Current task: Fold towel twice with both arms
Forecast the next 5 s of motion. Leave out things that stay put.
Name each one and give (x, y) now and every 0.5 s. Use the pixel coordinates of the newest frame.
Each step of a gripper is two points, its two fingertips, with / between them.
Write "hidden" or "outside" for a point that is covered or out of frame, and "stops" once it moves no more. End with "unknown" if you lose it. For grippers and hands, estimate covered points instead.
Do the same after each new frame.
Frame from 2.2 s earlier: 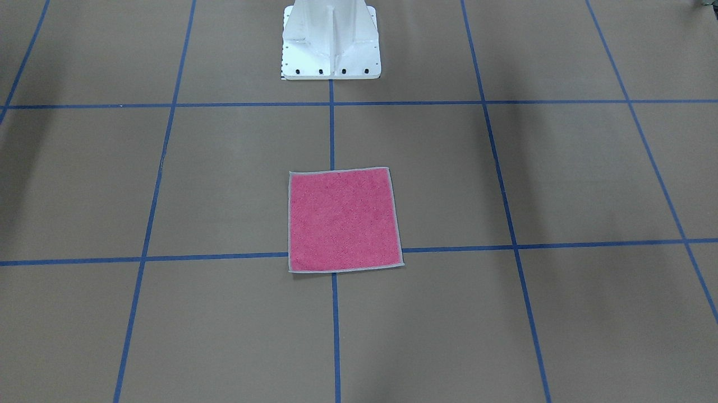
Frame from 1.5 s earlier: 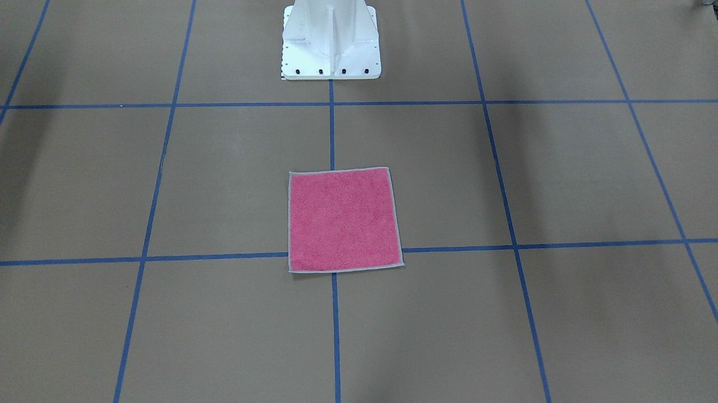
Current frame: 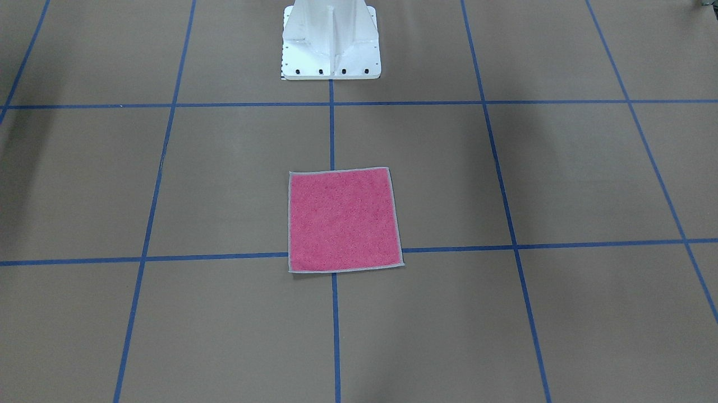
robot's left gripper: outside outside/(689, 157) (645, 183)/(607, 173) (578, 187)/(543, 182) (510, 187)/(476, 189) (469, 179)/(436, 183) (464, 177)/(431, 180) (464, 177)/(430, 180) (463, 177)/(430, 180) (463, 177)/(430, 180) (451, 171)/(418, 174)
robot's right gripper: outside outside (60, 170)/(24, 171) (165, 177)/(131, 173) (242, 171)/(213, 162) (293, 167)/(265, 154) (303, 179)/(286, 166) (302, 180)/(288, 168) (301, 178)/(291, 170) (296, 174)/(296, 174) (296, 176)/(296, 176)

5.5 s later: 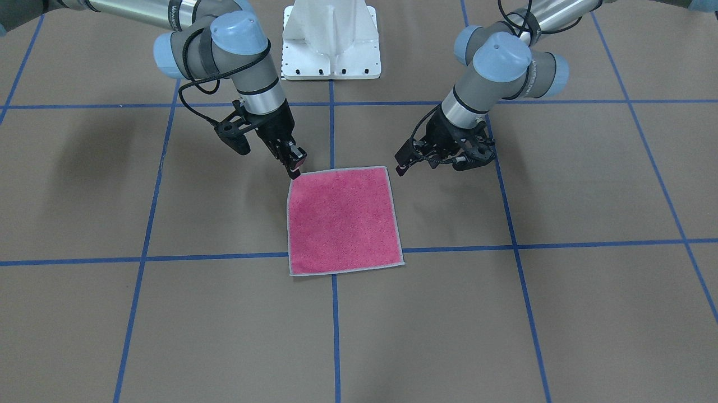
robot's left gripper: (429, 166)/(399, 173) (421, 165)/(396, 178) (406, 168)/(384, 183) (392, 169)/(373, 185) (387, 167)/(370, 185) (382, 164)/(367, 182) (371, 160)/(358, 178) (365, 162)/(352, 181) (360, 161)/(349, 181) (357, 161)/(346, 181) (354, 159)/(342, 178)
robot's right gripper: (297, 176)/(297, 176) (296, 177)/(296, 177) (294, 181)/(294, 181) (293, 182)/(293, 182) (290, 186)/(290, 186) (293, 186)/(293, 186) (291, 189)/(291, 189) (287, 194)/(287, 194) stops

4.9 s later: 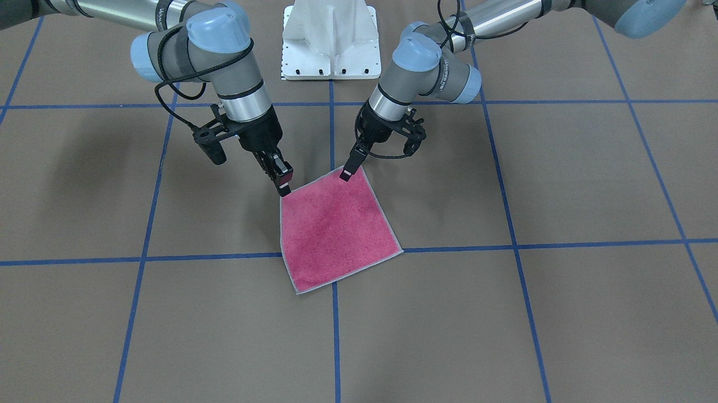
robot's left gripper: (354, 159)/(343, 178) (353, 158)/(342, 178) (353, 161)/(343, 179) (354, 165)/(345, 181) (357, 167)/(348, 181) (359, 163)/(350, 176) (357, 162)/(349, 174) (356, 165)/(351, 172) (357, 164)/(352, 171) stops

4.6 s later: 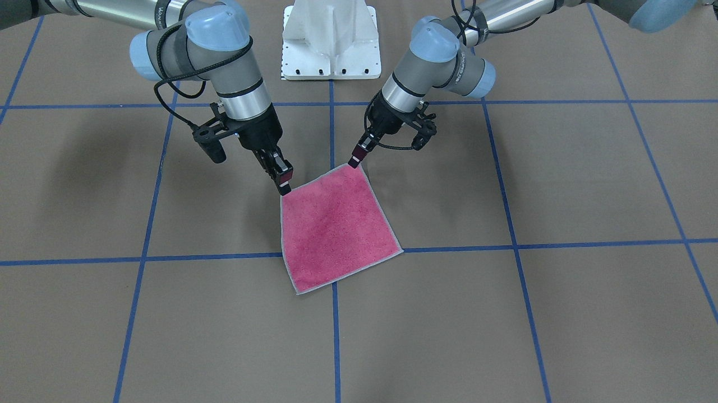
pink and grey towel: (335, 228) (335, 228) (335, 227) (335, 221) (335, 214) (334, 206) (334, 207) (333, 209) (333, 212) (332, 215) (332, 218)
robot's left gripper: (355, 161)/(350, 167) (355, 161)/(353, 163) (358, 157)/(358, 157) (358, 156)/(358, 156) (360, 156)/(360, 156) (368, 158)/(368, 158) (372, 161)/(372, 161) (379, 171)/(379, 171) (378, 177)/(378, 177) (377, 183)/(377, 183) (378, 194)/(377, 194)
robot's right gripper: (287, 193)/(287, 193) (287, 193)/(287, 193) (286, 193)/(286, 193) (286, 191)/(285, 191) (294, 169)/(294, 169) (302, 148)/(302, 148) (298, 149)/(298, 149) (292, 159)/(292, 159) (288, 165)/(288, 165) (281, 173)/(281, 173) (281, 185)/(281, 185)

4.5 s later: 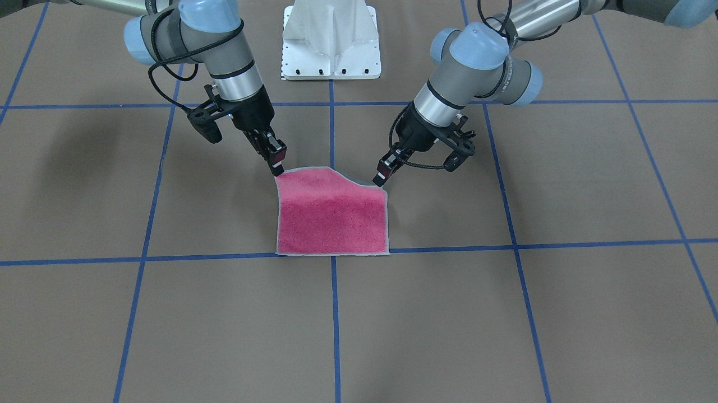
pink and grey towel: (332, 215) (332, 218) (331, 221) (331, 224) stops
robot's left gripper: (377, 184)/(377, 184) (378, 194)/(378, 194) (380, 201)/(380, 201) (377, 207)/(377, 207) (379, 209)/(379, 210) (384, 216)/(384, 216) (385, 225)/(385, 225) (385, 231)/(385, 231) (386, 235)/(386, 235) (388, 236)/(387, 237) (396, 237)/(384, 256)
robot's right gripper: (281, 174)/(281, 173) (281, 186)/(281, 186) (277, 195)/(277, 195) (275, 198)/(275, 198) (277, 201)/(276, 201) (278, 212)/(278, 212) (278, 215)/(278, 215) (278, 220)/(278, 220) (282, 225)/(282, 225) (281, 227)/(281, 226) (275, 243)/(264, 231)

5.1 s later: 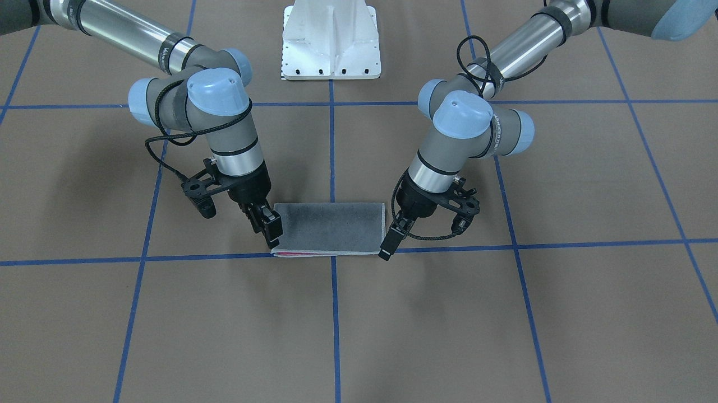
robot's left gripper: (397, 236)/(383, 257) (394, 221)/(375, 244) (404, 206)/(380, 223) (400, 198)/(375, 212) (393, 198)/(371, 209) (385, 204)/(376, 208) (386, 205)/(377, 210) (383, 206)/(376, 210) (381, 207)/(377, 209) (381, 208)/(380, 208) (407, 199)/(407, 199)
robot's right gripper: (275, 245)/(262, 231) (271, 247)/(244, 227) (231, 248)/(197, 233) (164, 251)/(123, 245) (113, 255)/(67, 253) (104, 255)/(58, 254) stops

